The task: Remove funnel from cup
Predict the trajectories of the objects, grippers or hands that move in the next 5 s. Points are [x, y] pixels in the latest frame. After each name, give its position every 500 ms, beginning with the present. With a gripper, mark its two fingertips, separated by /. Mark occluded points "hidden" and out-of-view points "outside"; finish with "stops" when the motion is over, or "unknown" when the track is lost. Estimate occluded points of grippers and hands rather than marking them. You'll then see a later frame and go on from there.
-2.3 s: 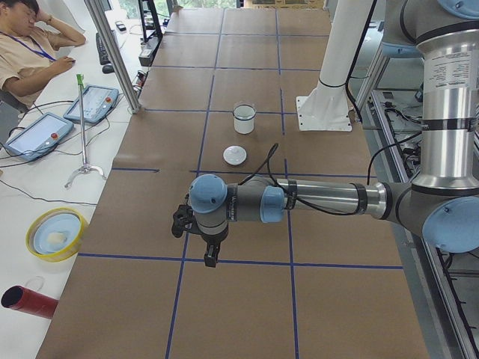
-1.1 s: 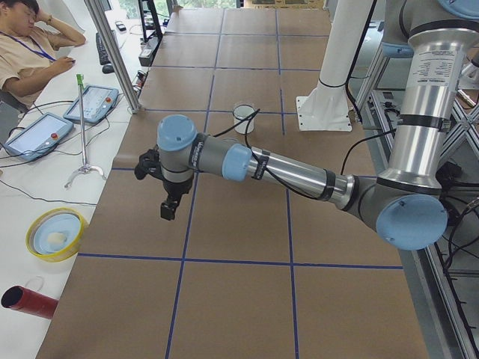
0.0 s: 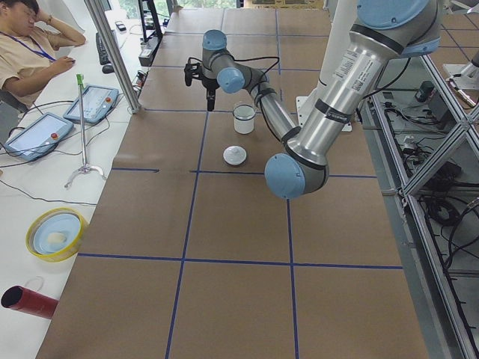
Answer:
clear glass funnel: [244, 111] [244, 111] [244, 111] [244, 111] [244, 111] [243, 107] [242, 97] [240, 87] [231, 87] [207, 105] [183, 123]
robot's left gripper: [210, 111]/[210, 95] [238, 104]/[234, 92] [244, 108]/[240, 97] [244, 108]/[240, 97] [243, 108]/[241, 99] [242, 104]/[242, 103] [244, 100]/[244, 99] [245, 81]/[245, 81] [222, 71]/[222, 70] [191, 69]/[190, 68] [160, 103]/[160, 102]

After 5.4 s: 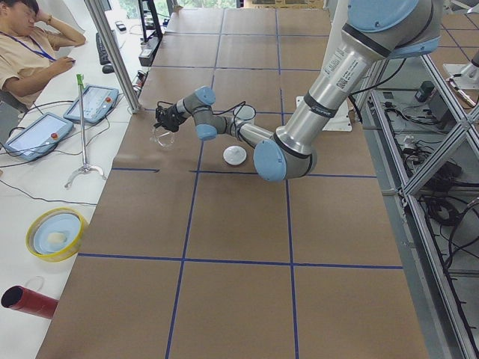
robot's left gripper: [157, 126]/[156, 125] [159, 135]/[159, 135] [163, 133]/[158, 124] [178, 130]/[172, 112] [200, 121]/[200, 106] [214, 128]/[215, 114] [224, 143]/[226, 129] [228, 154]/[230, 139] [233, 155]/[235, 141] [234, 157]/[235, 143] [234, 159]/[236, 145]

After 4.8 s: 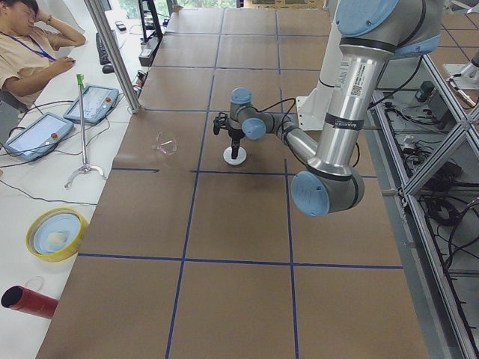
white round lid: [235, 155] [235, 154] [235, 152] [235, 151] [238, 129] [241, 118] [244, 112] stops
robot's left gripper: [234, 159]/[236, 145] [234, 158]/[236, 145] [235, 155]/[235, 149] [235, 151]/[236, 146] [238, 132]/[239, 126] [243, 101]/[242, 95] [246, 104]/[245, 99] [247, 106]/[246, 102] stops

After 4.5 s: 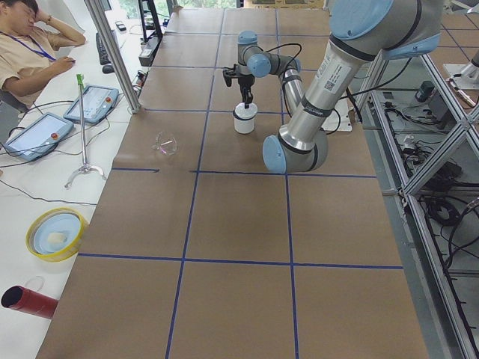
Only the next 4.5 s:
robot's left gripper: [247, 109]/[245, 104] [247, 109]/[245, 104] [246, 109]/[245, 104] [245, 109]/[243, 104] [244, 110]/[241, 98] [227, 115]/[229, 101] [197, 158]/[205, 141] [193, 237]/[202, 213] [206, 267]/[212, 239] [207, 267]/[212, 238]

